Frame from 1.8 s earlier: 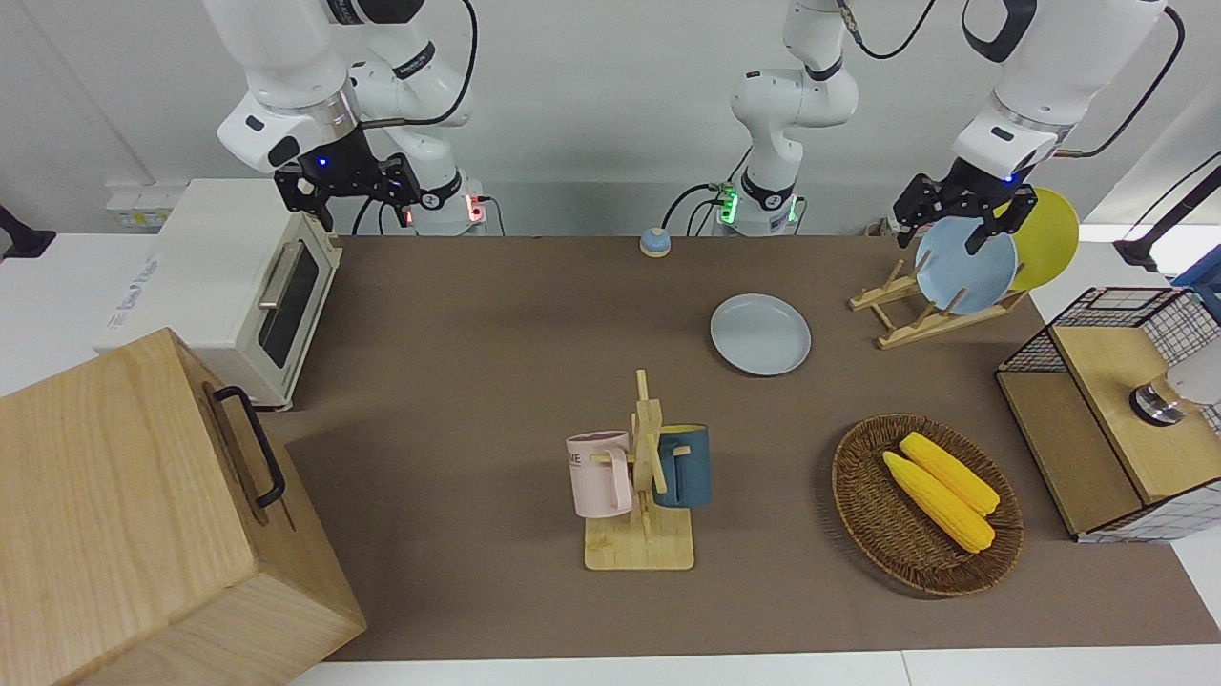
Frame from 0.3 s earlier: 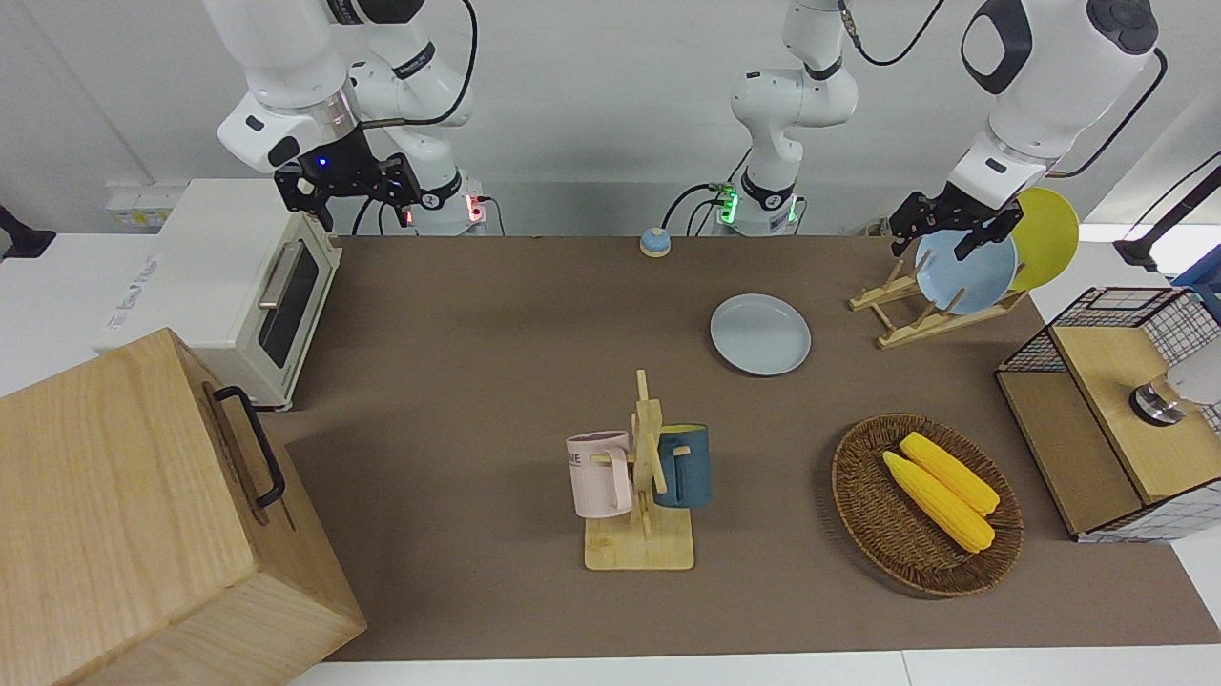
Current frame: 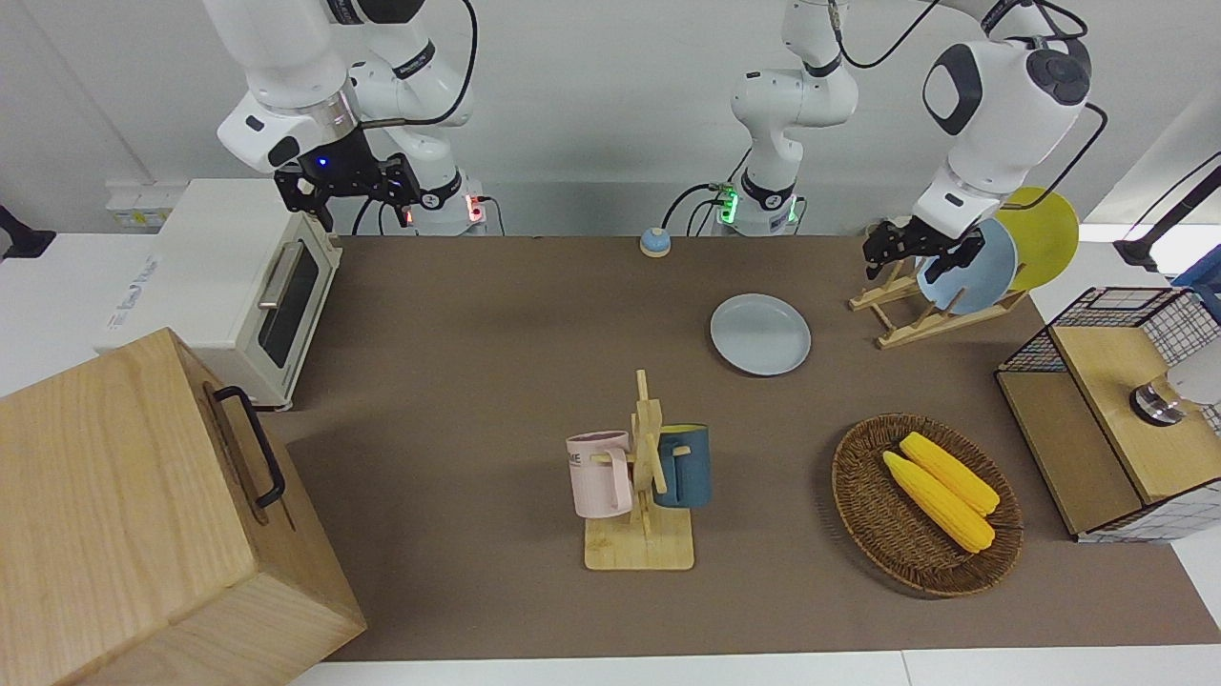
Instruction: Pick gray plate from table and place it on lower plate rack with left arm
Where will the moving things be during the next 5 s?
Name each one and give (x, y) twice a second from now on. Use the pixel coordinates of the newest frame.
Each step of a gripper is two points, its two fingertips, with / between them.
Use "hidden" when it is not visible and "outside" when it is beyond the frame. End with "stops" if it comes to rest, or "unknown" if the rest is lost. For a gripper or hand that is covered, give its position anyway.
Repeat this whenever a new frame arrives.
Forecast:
gray plate: (759, 333) (759, 333) (759, 333) (759, 333) (759, 333) (768, 338) (786, 327) (806, 305) (831, 284) (871, 270) (911, 255)
robot's left gripper: (873, 275)/(927, 278) (839, 308)/(889, 309) (813, 322)/(859, 324) (798, 334)/(843, 337) (805, 340)/(828, 341) (814, 341)/(816, 341) (838, 326)/(839, 326) (862, 296)/(864, 296) (879, 277)/(881, 277) (918, 253)/(920, 253) (970, 233)/(971, 232)

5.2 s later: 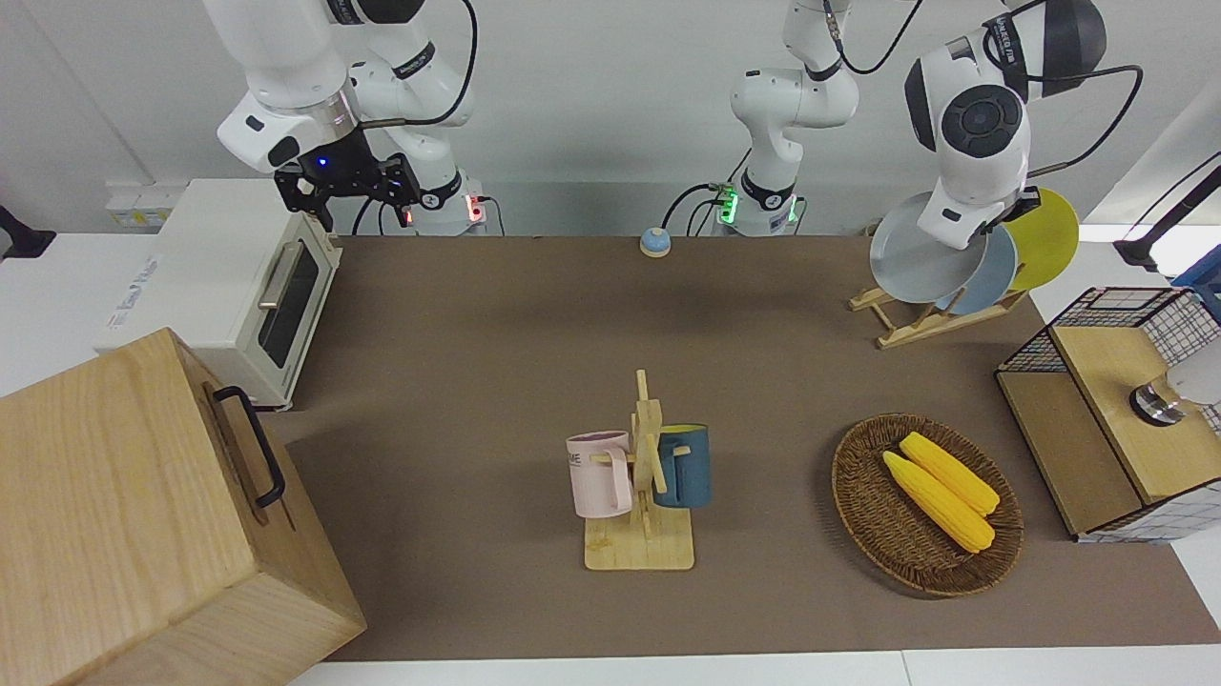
gray plate: (927, 250) (937, 265) (935, 283) (926, 294) (924, 295) (922, 295) (912, 288) stops
robot's left gripper: (985, 227)/(987, 226) (1009, 225)/(1011, 225) (980, 247)/(981, 247) (966, 259)/(968, 258) (961, 255)/(962, 254) (955, 252)/(956, 251) (949, 252)/(950, 251) (941, 255)/(942, 255) (955, 247)/(956, 246) (960, 244)/(962, 243) (951, 255)/(953, 254)

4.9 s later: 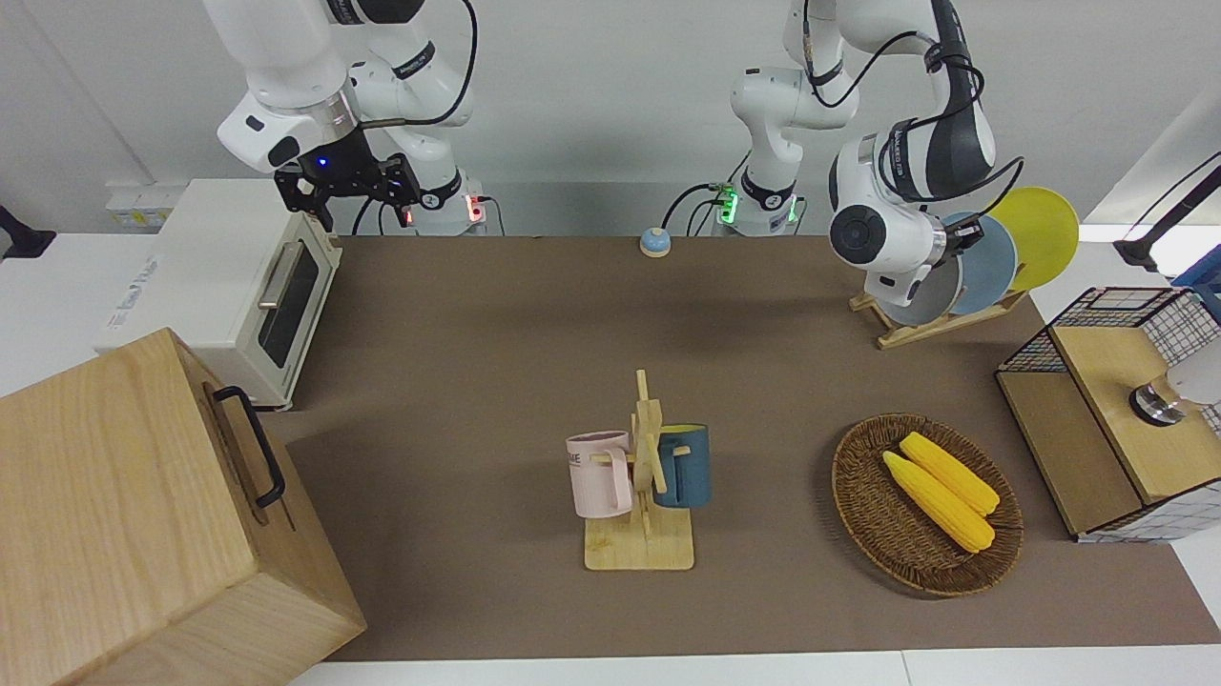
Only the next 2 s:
robot's left gripper: (953, 253)/(954, 253) (940, 264)/(960, 255) (926, 267)/(980, 244) (908, 259)/(969, 242) (904, 246)/(961, 242)

